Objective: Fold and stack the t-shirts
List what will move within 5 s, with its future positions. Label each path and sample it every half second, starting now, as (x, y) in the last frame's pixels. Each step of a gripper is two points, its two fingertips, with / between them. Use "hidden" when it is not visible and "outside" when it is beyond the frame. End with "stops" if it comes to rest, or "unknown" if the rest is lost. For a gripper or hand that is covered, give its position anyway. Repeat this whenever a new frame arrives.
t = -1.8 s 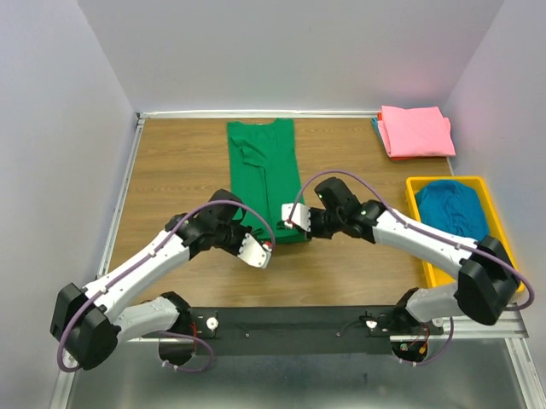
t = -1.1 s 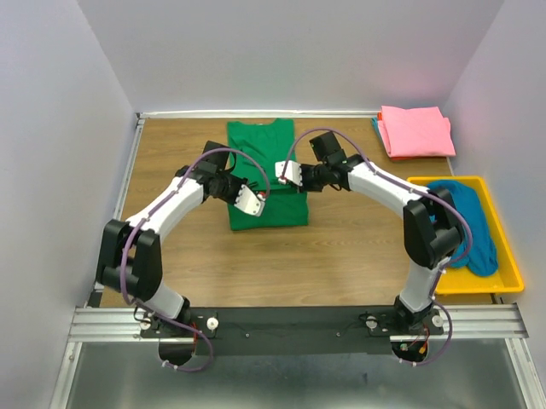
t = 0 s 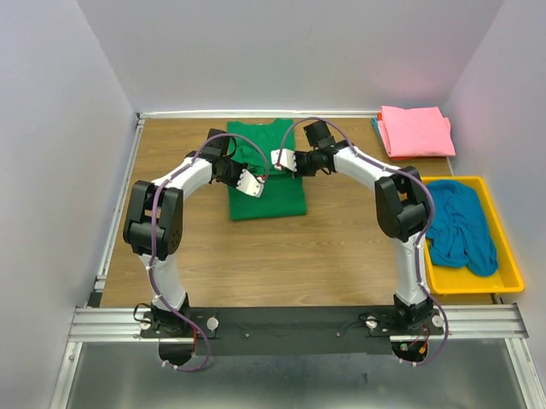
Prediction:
green t-shirt: (265, 171) (265, 170) (265, 170) (265, 171) (267, 174) (268, 176) (268, 176) (268, 176) (268, 174) (269, 169) (275, 190)
robot's left gripper: (238, 173)/(238, 173) (232, 137)/(231, 150) (245, 169)/(250, 178) (258, 208)/(262, 211) (249, 215)/(251, 215) (233, 191)/(237, 200) (237, 229)/(236, 241) (238, 220)/(238, 233) (239, 219)/(239, 219) (242, 185)/(242, 185) (241, 216)/(241, 216)
robot's right gripper: (293, 172)/(293, 172) (291, 157)/(294, 142) (285, 174)/(293, 165) (274, 203)/(281, 206) (282, 213)/(287, 218) (293, 190)/(298, 186) (301, 227)/(303, 216) (302, 224)/(303, 213) (302, 216)/(302, 216) (304, 178)/(304, 178) (317, 208)/(317, 208)

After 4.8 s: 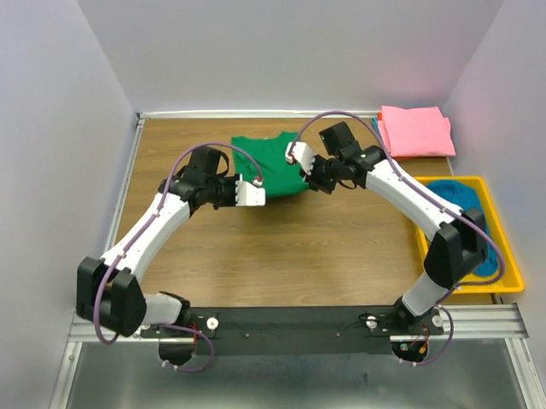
green t-shirt: (270, 166) (281, 217) (280, 214) (277, 219) (273, 251) (273, 251) (273, 251) (275, 252) (276, 247) stops
robot's left gripper: (240, 196)/(240, 196) (244, 209)/(244, 209) (245, 186)/(245, 186) (249, 197)/(249, 197) (245, 212)/(245, 218) (275, 212)/(274, 221) (281, 227)/(281, 230) (284, 225)/(284, 225) (286, 216)/(286, 216) (286, 210)/(285, 213) (279, 198)/(279, 207)
robot's right gripper: (311, 187)/(311, 187) (317, 207)/(317, 207) (314, 191)/(314, 191) (311, 202)/(311, 202) (311, 231)/(314, 226) (299, 203)/(300, 202) (289, 210)/(290, 210) (280, 227)/(281, 227) (279, 230)/(280, 230) (279, 230)/(280, 231) (281, 207)/(286, 204)

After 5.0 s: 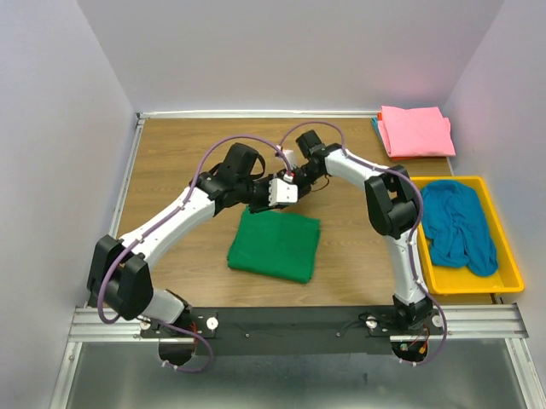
green t-shirt: (275, 245) (275, 245) (279, 233) (289, 206) (290, 203) (290, 203) stops
robot's left gripper: (279, 198)/(279, 207) (255, 208)/(259, 216) (255, 224)/(259, 227) (257, 190)/(262, 195) (283, 219)/(287, 231) (274, 225)/(277, 228) (268, 221)/(272, 231) (261, 230)/(265, 233) (281, 198)/(286, 205) (269, 185)/(277, 186) (259, 134)/(274, 150)
robot's right gripper: (281, 207)/(286, 204) (296, 196)/(304, 190) (296, 229)/(302, 229) (294, 188)/(306, 185) (293, 203)/(301, 206) (296, 216)/(303, 225) (300, 209)/(308, 213) (303, 221)/(309, 230) (299, 176)/(305, 182) (301, 173)/(307, 181) (306, 152)/(316, 154)

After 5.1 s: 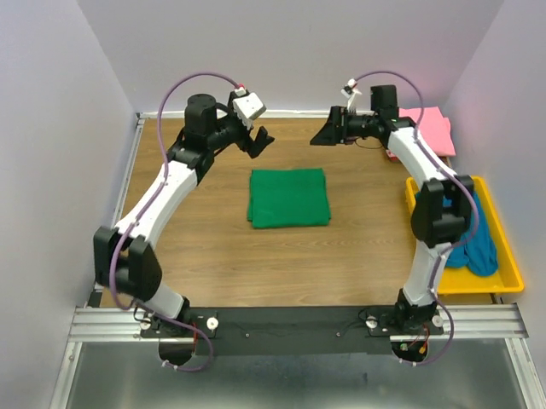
green t-shirt: (289, 199) (289, 199) (289, 199) (289, 198) (288, 197) (290, 196) (291, 195) (292, 194) (292, 193) (304, 182) (335, 161)
robot's left gripper: (255, 115)/(272, 137) (299, 157)/(305, 186) (322, 219)/(320, 235) (324, 224)/(323, 230) (323, 221)/(323, 221) (324, 214)/(324, 214) (326, 210)/(326, 210) (328, 206)/(328, 206) (327, 204)/(327, 204) (303, 169)/(310, 194) (268, 173)/(280, 195)
robot's right gripper: (311, 143)/(323, 143) (329, 178)/(347, 179) (340, 191)/(358, 199) (339, 189)/(357, 199) (336, 193)/(352, 206) (333, 195)/(347, 209) (329, 194)/(337, 210) (316, 186)/(321, 198) (310, 185)/(311, 189) (316, 167)/(316, 167) (350, 146)/(350, 146)

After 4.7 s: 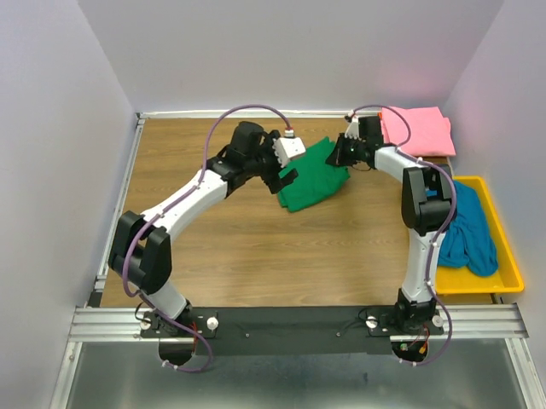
green t-shirt: (312, 176) (350, 152) (369, 130) (375, 121) (382, 114) (391, 114) (399, 114) (407, 116) (411, 123) (415, 130) (420, 132)
robot's left gripper: (282, 157)/(293, 182) (262, 179)/(274, 201) (259, 182)/(272, 204) (259, 180)/(272, 202) (257, 181)/(271, 204) (257, 181)/(271, 204) (257, 182)/(271, 204) (257, 183)/(271, 206) (258, 187)/(271, 209) (258, 188)/(271, 209) (247, 177)/(262, 197)
robot's right gripper: (328, 162)/(328, 162) (363, 133)/(363, 133) (379, 109)/(379, 109) (383, 99)/(383, 99) (386, 92)/(386, 92) (396, 85)/(396, 85) (408, 86)/(408, 86) (419, 95)/(419, 95) (430, 101)/(430, 101) (425, 111)/(446, 102) (424, 98)/(452, 90)

